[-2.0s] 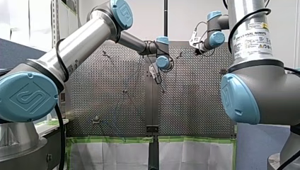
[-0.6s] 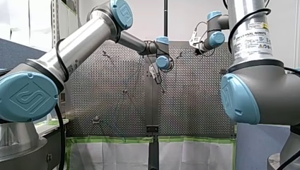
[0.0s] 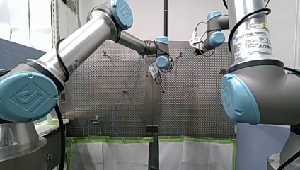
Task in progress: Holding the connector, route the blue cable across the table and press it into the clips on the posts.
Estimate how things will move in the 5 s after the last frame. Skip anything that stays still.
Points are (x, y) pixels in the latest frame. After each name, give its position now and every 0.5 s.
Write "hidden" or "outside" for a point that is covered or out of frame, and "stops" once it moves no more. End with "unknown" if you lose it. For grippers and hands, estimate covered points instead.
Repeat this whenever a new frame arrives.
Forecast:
robot's left gripper: (169, 64) (169, 64) (169, 64) (169, 64) (169, 64) (169, 64) (166, 68) (165, 73) (162, 64) (158, 61) (166, 58)
robot's right gripper: (196, 52) (196, 52) (196, 52) (196, 52) (196, 52) (196, 52) (191, 58) (177, 66) (178, 61) stops

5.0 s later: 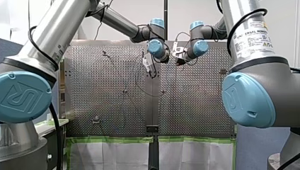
robot's left gripper: (166, 58) (162, 51) (163, 46) (167, 67) (159, 77) (148, 84) (138, 90) (133, 96) (131, 97) stops

